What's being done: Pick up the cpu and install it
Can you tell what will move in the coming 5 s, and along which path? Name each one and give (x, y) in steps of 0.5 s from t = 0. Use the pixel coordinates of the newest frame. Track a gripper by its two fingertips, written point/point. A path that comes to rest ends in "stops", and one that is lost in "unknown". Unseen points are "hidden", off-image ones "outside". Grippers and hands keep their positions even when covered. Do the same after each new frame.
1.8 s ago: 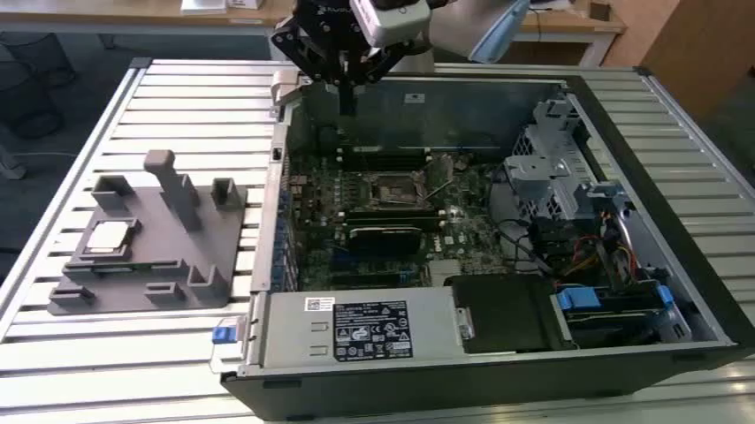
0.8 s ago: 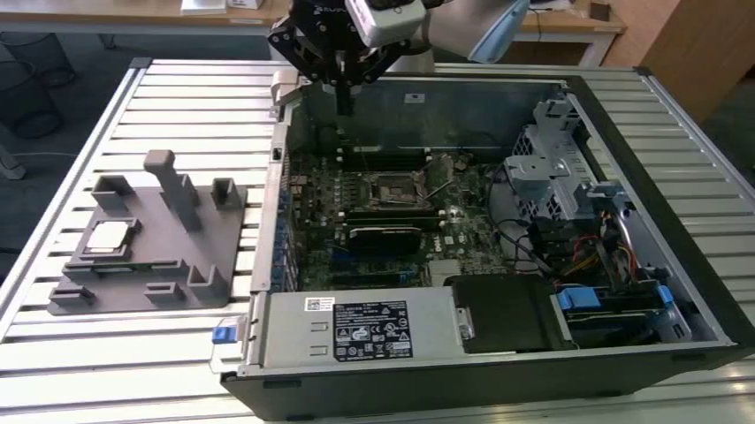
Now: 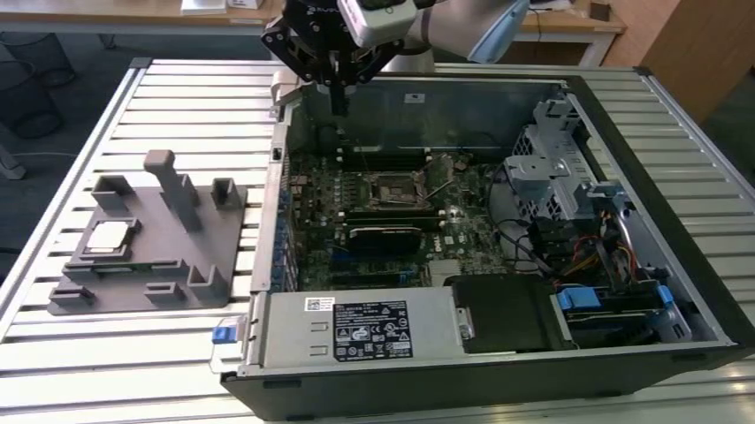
gripper: (340, 131)/(340, 131) (338, 132)/(338, 132) (336, 132)/(335, 132) (333, 132)/(333, 132) (330, 132)/(330, 132) (327, 133)/(327, 133) (319, 133)/(318, 133) (302, 134)/(302, 134) (285, 135)/(285, 135) (270, 135)/(270, 135) (257, 134)/(257, 134)

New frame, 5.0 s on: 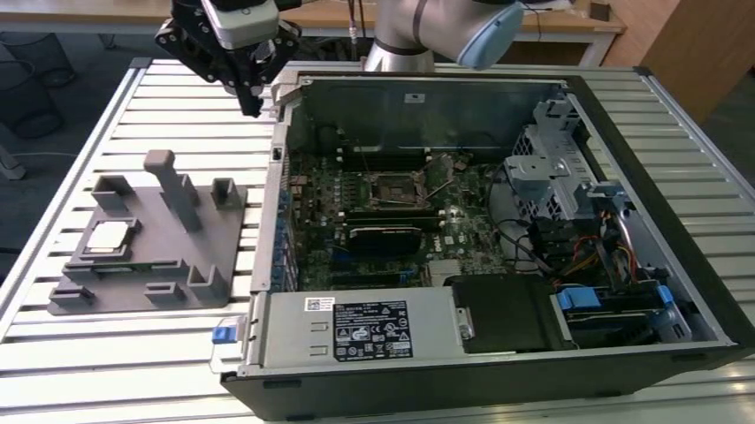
gripper: (257, 134)/(257, 134) (247, 134)/(247, 134) (238, 135)/(237, 135) (226, 136)/(226, 136) (216, 137)/(216, 137) (207, 138)/(207, 138) (197, 139)/(196, 139) (188, 140)/(187, 140) (181, 141)/(180, 141) (174, 143)/(173, 143) (167, 145)/(167, 145)

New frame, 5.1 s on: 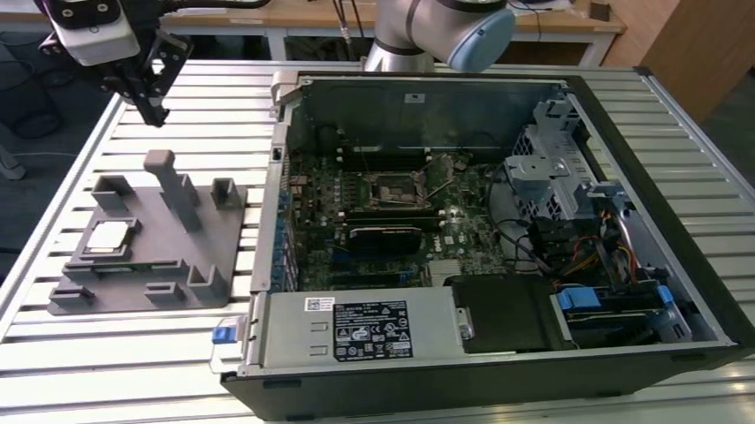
gripper: (166, 145)/(165, 145) (160, 148)/(160, 148) (156, 153)/(155, 153) (148, 158)/(147, 158) (129, 160)/(129, 160) (109, 162)/(108, 162) (91, 163)/(90, 163) (77, 164)/(76, 164) (68, 165)/(68, 165) (61, 166)/(61, 166) (59, 166)/(59, 166)

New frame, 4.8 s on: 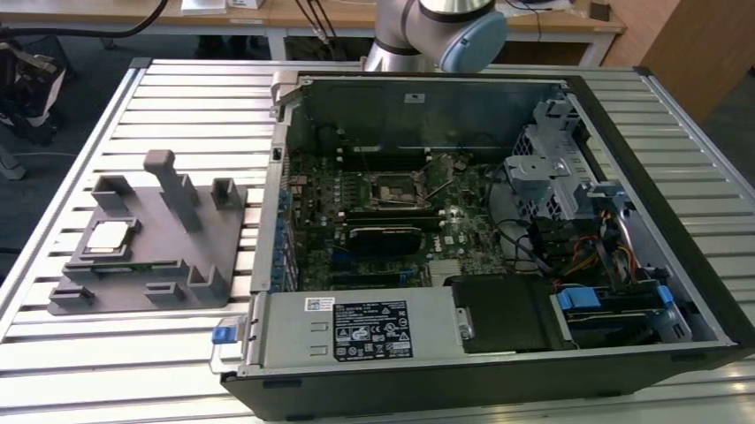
gripper: (59, 166)/(59, 166) (59, 167)/(59, 167) (60, 169)/(59, 169) (60, 172)/(60, 172) (69, 173)/(52, 173) (78, 175)/(45, 175) (88, 175)/(33, 176) (92, 177)/(32, 178) (94, 179)/(33, 181) stops

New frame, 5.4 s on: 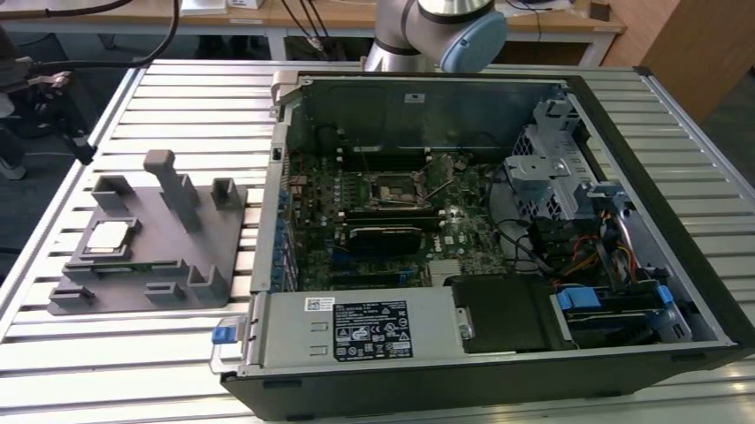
gripper: (97, 183)/(37, 186) (99, 185)/(39, 188) (101, 187)/(41, 191) (103, 192)/(44, 195) (106, 196)/(49, 199) (110, 201)/(53, 203) (113, 205)/(57, 207) (115, 208)/(60, 210) (118, 212)/(63, 214) stops

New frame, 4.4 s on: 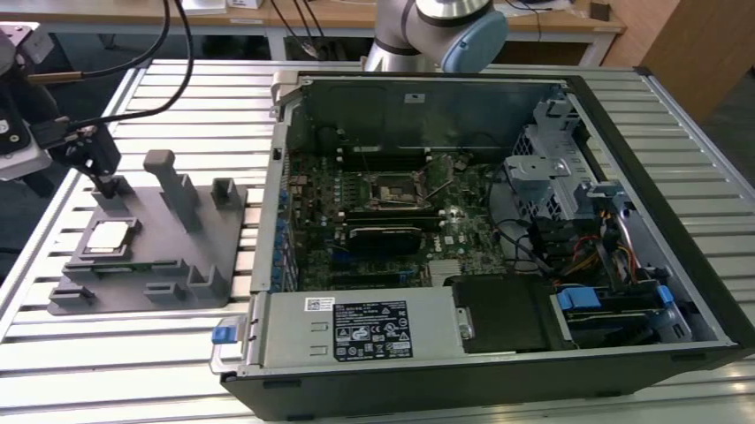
gripper: (119, 213)/(64, 216) (120, 215)/(66, 217) (121, 216)/(67, 218) (122, 217)/(68, 220) (123, 219)/(69, 221) (124, 220)/(71, 223) (125, 223)/(72, 225) (124, 226)/(72, 228) (126, 230)/(75, 232) (128, 235)/(77, 236) (130, 238)/(80, 240)

